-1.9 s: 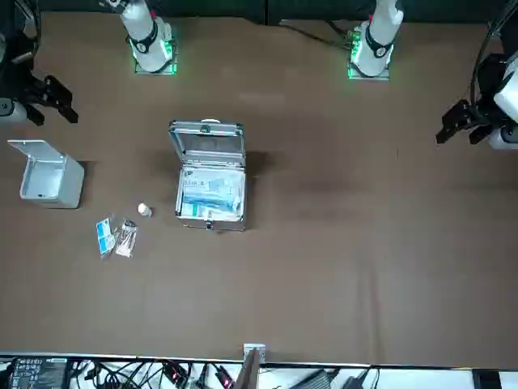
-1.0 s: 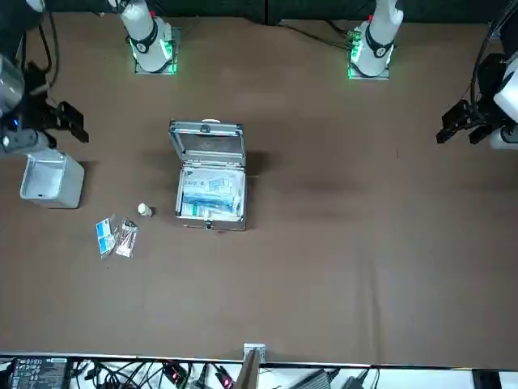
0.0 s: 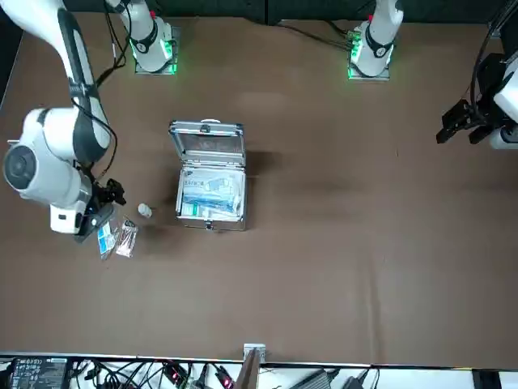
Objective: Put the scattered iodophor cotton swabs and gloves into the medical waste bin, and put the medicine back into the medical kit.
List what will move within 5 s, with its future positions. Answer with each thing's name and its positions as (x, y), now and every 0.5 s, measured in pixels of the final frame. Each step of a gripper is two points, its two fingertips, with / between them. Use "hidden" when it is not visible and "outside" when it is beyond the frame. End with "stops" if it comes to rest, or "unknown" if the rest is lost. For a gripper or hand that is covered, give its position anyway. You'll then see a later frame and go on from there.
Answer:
clear bag of cotton swabs: (126, 238) (126, 238) (126, 238) (126, 238) (125, 238) (121, 236) (116, 234) (84, 214) (53, 193) (42, 176) (51, 189)
left gripper: (124, 203)/(105, 214) (129, 215)/(113, 226) (134, 216)/(119, 228) (132, 220)/(124, 226) (129, 221)/(126, 224) (122, 219)/(119, 222) (116, 216)/(113, 220) (85, 196)/(82, 199) (55, 175)/(51, 178) (44, 158)/(41, 161) (46, 153)/(31, 164)

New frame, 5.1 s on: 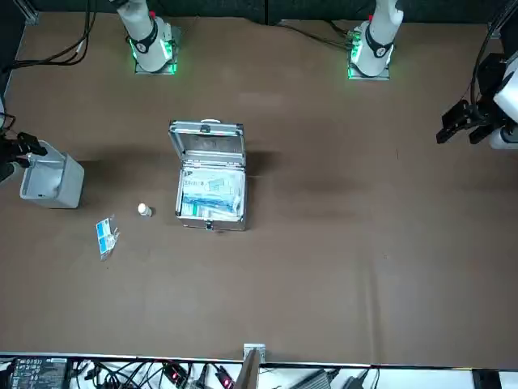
blue and white glove packet: (106, 237) (106, 237) (106, 237) (106, 237) (106, 237) (107, 237) (108, 237) (98, 230) (71, 213) (36, 193) (36, 177)
left gripper: (46, 152)/(29, 165) (71, 196)/(49, 208) (100, 230)/(94, 236) (115, 238)/(111, 245) (118, 237)/(115, 247) (118, 241)/(116, 247) (116, 243)/(114, 247) (102, 236)/(100, 240) (73, 217)/(72, 221) (41, 192)/(40, 195) (40, 173)/(38, 176)

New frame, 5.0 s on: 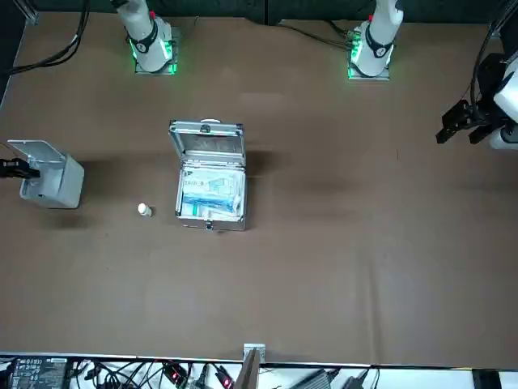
blue and white glove packet: (36, 177) (55, 188) hidden hidden hidden (55, 189) (55, 189) hidden (55, 189) stops
small white medicine bottle: (145, 211) (145, 211) (145, 211) (145, 211) (145, 211) (145, 211) (145, 212) (136, 216) (163, 211) (197, 202) (213, 205)
left gripper: (40, 173)/(38, 176) (47, 171)/(44, 176) (75, 186)/(70, 189) (122, 205)/(116, 210) (139, 207)/(130, 213) (150, 206)/(138, 214) (151, 209)/(141, 215) (142, 213)/(133, 217) (168, 209)/(159, 213) (202, 200)/(193, 202) (219, 204)/(209, 204)

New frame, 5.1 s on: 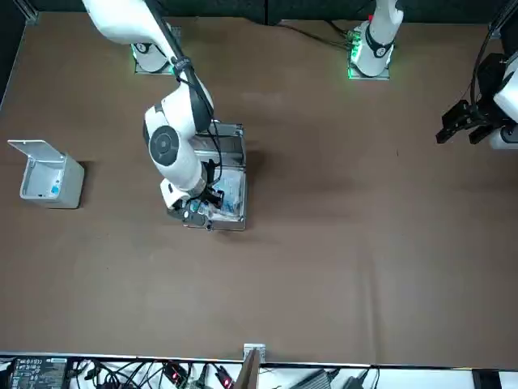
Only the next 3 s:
left gripper: (221, 205)/(211, 205) (221, 210)/(211, 209) (222, 214)/(206, 209) (206, 212)/(186, 206) (167, 204)/(141, 201) (117, 181)/(86, 180) (95, 163)/(62, 163)

